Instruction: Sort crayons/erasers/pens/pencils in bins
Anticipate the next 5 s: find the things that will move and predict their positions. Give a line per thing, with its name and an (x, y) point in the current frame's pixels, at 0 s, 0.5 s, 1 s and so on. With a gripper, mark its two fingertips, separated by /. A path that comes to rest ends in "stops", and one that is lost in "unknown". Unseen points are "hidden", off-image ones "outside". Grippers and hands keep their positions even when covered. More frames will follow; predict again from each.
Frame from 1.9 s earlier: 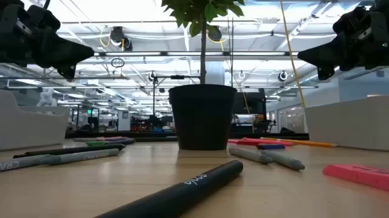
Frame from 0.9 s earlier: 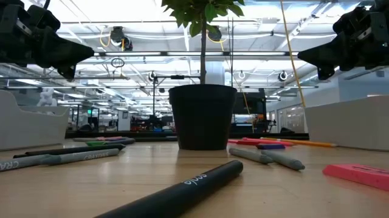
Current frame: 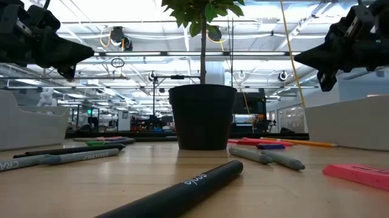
orange pencil: (286, 140) (286, 140) (286, 140) (286, 140) (286, 140) (286, 140) (287, 140) (295, 120) (307, 86) (366, 73) (363, 93)
robot's right gripper: (298, 69)/(298, 69) (288, 73)/(288, 73) (258, 94)/(265, 97) (270, 132)/(277, 133) (273, 140)/(276, 140) (282, 143)/(284, 143) (284, 143)/(285, 143) (277, 137)/(278, 137) (272, 91)/(272, 92) (354, 76)/(355, 77) (351, 97)/(352, 97)

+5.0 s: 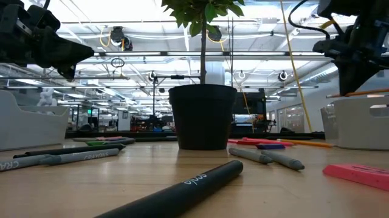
orange pencil: (363, 93) (362, 110) (359, 116) hidden hidden hidden hidden hidden hidden hidden hidden
robot's right gripper: (351, 97)/(352, 97) (355, 114)/(357, 114) (346, 118)/(348, 118) (346, 119)/(355, 116) (344, 102)/(356, 101) (261, 78)/(270, 82) (230, 105)/(238, 106) (244, 128)/(252, 129) (232, 132)/(240, 132) (232, 149)/(239, 147) (243, 153)/(244, 153)

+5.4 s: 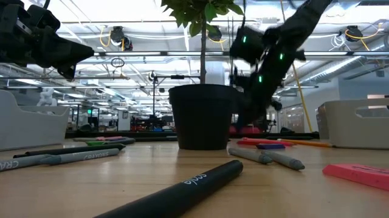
pink pencil: (243, 130) (300, 97) (359, 81) (373, 96) hidden hidden hidden hidden hidden hidden hidden
orange pencil: (306, 143) (306, 143) (306, 143) (306, 143) (306, 143) (306, 143) (306, 143) (309, 143) (307, 133) (326, 85) (374, 72)
robot's right gripper: (240, 129)/(240, 129) (294, 86)/(295, 86) (370, 76)/(372, 76) (378, 91)/(380, 91) (336, 90)/(347, 91) (270, 115)/(278, 117) (279, 143)/(286, 143) (286, 144)/(287, 144) (281, 134)/(283, 134) (283, 87)/(284, 88) (347, 81)/(348, 81)

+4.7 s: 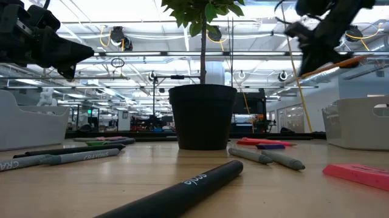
orange pencil: (334, 66) (374, 88) (373, 112) hidden hidden hidden hidden hidden hidden hidden hidden
dark orange pencil: (265, 140) (265, 140) (265, 140) (265, 140) (265, 140) (265, 140) (267, 140) (273, 140) (279, 140) (283, 140) (283, 140)
robot's right gripper: (304, 76)/(306, 77) (344, 93)/(346, 93) (335, 119)/(337, 120) (311, 95)/(315, 96) (263, 126)/(268, 126) (256, 142)/(261, 142) (264, 143)/(264, 143) (262, 132)/(262, 132) (290, 137)/(292, 136) (304, 146)/(309, 145) (312, 148)/(313, 148)

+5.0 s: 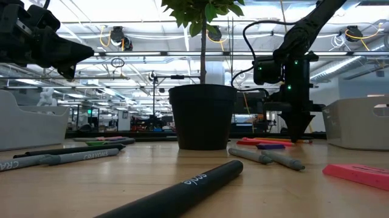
dark orange pencil: (283, 140) (305, 117) (327, 94) (356, 80) (385, 87) hidden hidden hidden hidden hidden hidden
robot's right gripper: (312, 148)/(313, 148) (301, 133)/(302, 133) (293, 80)/(294, 81) outside outside outside outside outside outside outside (313, 78)/(320, 79)

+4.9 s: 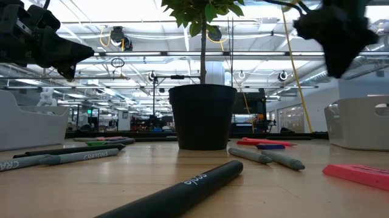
pink pencil: (269, 142) (269, 142) (270, 142) (276, 142) (284, 142) (286, 142) (286, 137) (279, 112) (337, 78) (368, 86) hidden
robot's right gripper: (332, 77)/(339, 78) (269, 116)/(276, 118) (275, 144)/(281, 143) (294, 151)/(296, 150) (311, 153)/(313, 153) (310, 153)/(312, 153) (303, 152)/(304, 152) (286, 118)/(287, 118) (356, 69)/(357, 70) outside outside

